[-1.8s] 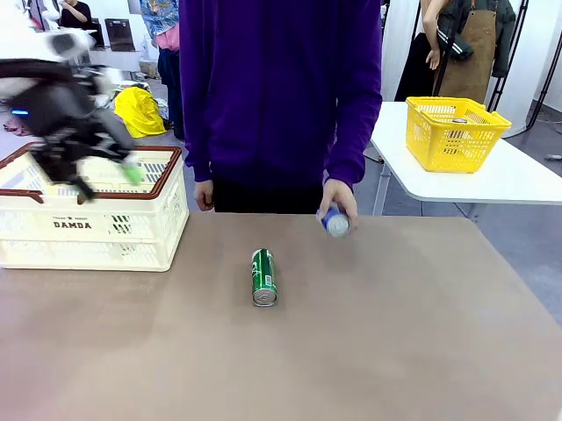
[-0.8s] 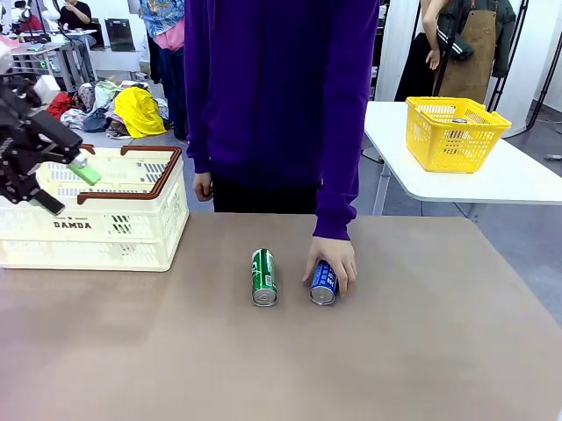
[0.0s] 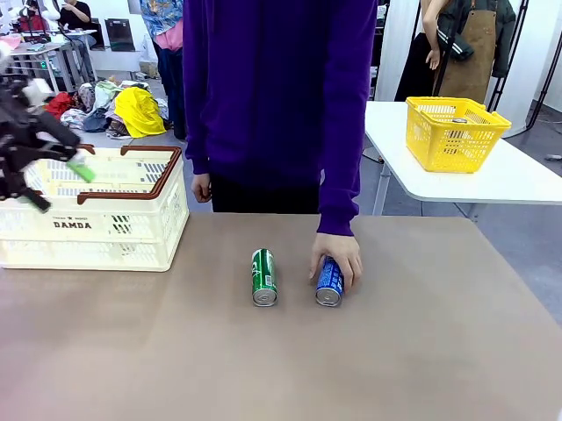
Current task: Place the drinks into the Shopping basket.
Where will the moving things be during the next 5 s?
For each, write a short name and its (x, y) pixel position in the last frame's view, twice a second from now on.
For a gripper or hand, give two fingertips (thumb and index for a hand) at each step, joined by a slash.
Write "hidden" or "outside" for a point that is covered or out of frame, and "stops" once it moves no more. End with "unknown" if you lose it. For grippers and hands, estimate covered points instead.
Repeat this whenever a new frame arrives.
green soda can: (263, 277) (263, 277) (263, 277) (263, 277) (263, 277) (263, 277) (263, 277) (263, 277) (263, 277) (263, 278) (263, 259)
human hand on the left: (206, 196)/(205, 202) (212, 202)/(209, 208) (230, 203)/(227, 209) outside outside outside outside outside outside outside outside
human hand on the right: (311, 278)/(347, 292) (324, 203)/(333, 203) (339, 206)/(343, 210) (339, 208)/(343, 212) (338, 210)/(342, 214) (335, 211)/(340, 215) (323, 209)/(329, 211) (321, 208)/(328, 211) (320, 208)/(326, 212) stops
robot's left gripper: (88, 181)/(49, 208) (72, 175)/(32, 206) (118, 160)/(78, 192) (236, 188)/(189, 202) (280, 244)/(236, 245) (286, 280)/(246, 275) (282, 296)/(244, 288) (287, 287)/(249, 282) (280, 285)/(249, 281) (275, 285)/(252, 282) (275, 281)/(252, 278)

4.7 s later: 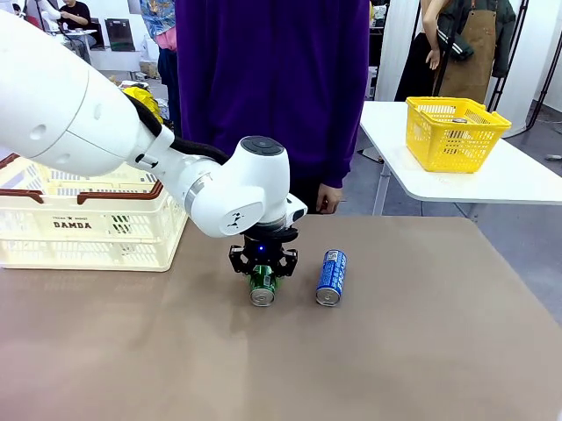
green soda can: (263, 278) (264, 247) (271, 229) (279, 215) (246, 188) (149, 139) (53, 91) (66, 110) (78, 128) (89, 161) (96, 184)
robot's left gripper: (275, 285)/(252, 282) (277, 262)/(252, 260) (297, 207)/(267, 211) (301, 208)/(270, 214) (296, 203)/(265, 208) (176, 98)/(146, 107) (75, 97)/(45, 104) (72, 105)/(43, 113) (91, 123)/(64, 127) (111, 165)/(88, 165) (114, 195)/(92, 193)

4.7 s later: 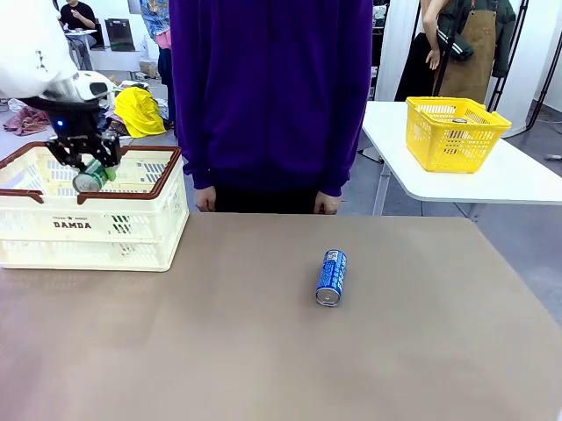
green soda can: (93, 177) (97, 188) (100, 193) (101, 195) (101, 198) (91, 240) (58, 240) (67, 239) (81, 240) (92, 240) (103, 241)
human hand on the left: (212, 209)/(207, 213) (212, 209)/(207, 213) (212, 209)/(207, 213) (212, 209)/(208, 213) (212, 209)/(208, 213) (212, 209)/(208, 213) (212, 209)/(208, 213) (213, 209)/(209, 213) (223, 209)/(218, 214) (240, 211)/(234, 216) (256, 212)/(250, 218)
human hand on the right: (314, 211)/(322, 215) (315, 211)/(322, 215) (315, 211)/(322, 215) (315, 211)/(322, 215) (316, 211)/(323, 215) (316, 211)/(323, 215) (316, 211)/(323, 215) (317, 211)/(324, 215) (320, 205)/(328, 209) (326, 194)/(334, 199) (331, 182)/(340, 189)
robot's left gripper: (112, 179)/(89, 179) (116, 199)/(93, 197) (118, 196)/(95, 195) (120, 197)/(97, 197) (122, 198)/(84, 199) (109, 185)/(70, 189) (108, 177)/(69, 182) (83, 97)/(47, 121) outside outside outside

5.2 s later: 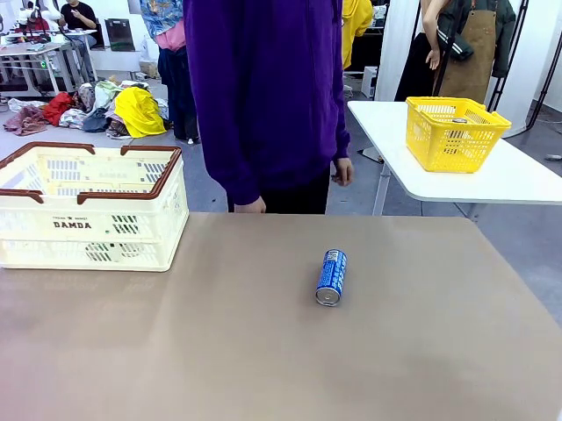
blue Pocari Sweat can: (458, 139) (458, 139) (458, 139) (458, 131) (459, 109) (444, 101) (385, 141) (335, 170) (312, 197) (290, 224) (267, 250)
human hand on the left: (263, 212)/(256, 218) (269, 211)/(264, 217) (263, 209)/(257, 215) (256, 209)/(250, 214) (254, 210)/(248, 215) (246, 210)/(240, 215) (232, 209)/(227, 214) (224, 208)/(219, 212) (222, 206)/(218, 210) (221, 204)/(216, 209) (219, 203)/(215, 208)
human hand on the right: (334, 178)/(342, 185) (408, 107)/(425, 107) (442, 110)/(456, 108) (457, 117)/(467, 112) (458, 103)/(469, 90) (440, 99)/(454, 87) (377, 134)/(397, 134) (334, 155)/(355, 157) (332, 166)/(350, 168) (331, 177)/(346, 179) (329, 188)/(341, 191)
robot's left gripper: outside outside outside (27, 74)/(30, 133) (235, 139)/(203, 178) (256, 149)/(221, 187) (278, 160)/(237, 193) (329, 209)/(281, 226) (214, 98)/(182, 141) (81, 55)/(74, 119) (81, 55)/(74, 119)

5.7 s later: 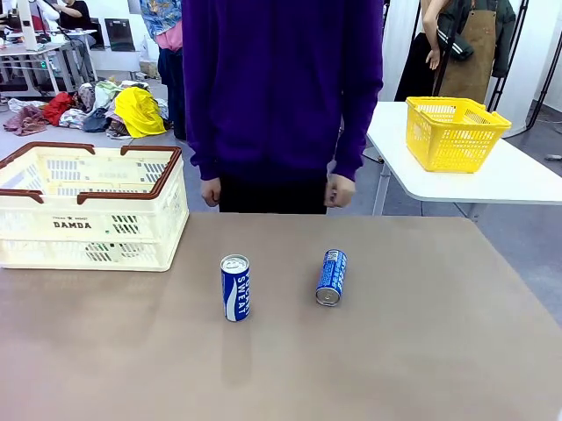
human hand on the left: (217, 200)/(213, 206) (229, 200)/(226, 206) (234, 196)/(231, 202) (234, 197)/(230, 203) (226, 201)/(223, 207) (216, 205)/(213, 210) stops
human hand on the right: (327, 203)/(334, 206) (337, 203)/(341, 206) (342, 212)/(349, 216) (330, 209)/(336, 213) (330, 211)/(337, 215) (317, 210)/(323, 214) (319, 205)/(325, 209) outside outside outside outside
robot's left gripper: (33, 46)/(37, 117) (10, 71)/(19, 144) (162, 45)/(136, 113) (127, 50)/(108, 117) (232, 103)/(191, 138) (306, 211)/(258, 204) (337, 230)/(291, 219) (361, 245)/(316, 239) (358, 269)/(315, 264) (358, 292)/(318, 282) (355, 290)/(316, 280)

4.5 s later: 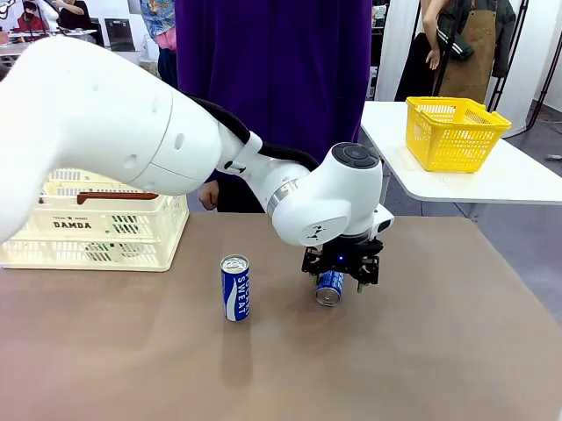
blue Pocari Sweat can: (331, 278) (331, 278) (332, 278) (331, 273) (328, 261) (324, 249) (321, 225) (319, 182) (203, 116) (85, 123) (45, 151)
robot's left gripper: (358, 292)/(318, 282) (355, 290)/(316, 280) (343, 288)/(321, 281) (342, 283)/(319, 277) (347, 231)/(319, 227) (336, 257)/(308, 249) (339, 265)/(311, 257) (331, 186)/(302, 182) (221, 114)/(197, 117) (81, 116)/(56, 127) (66, 160)/(40, 170)

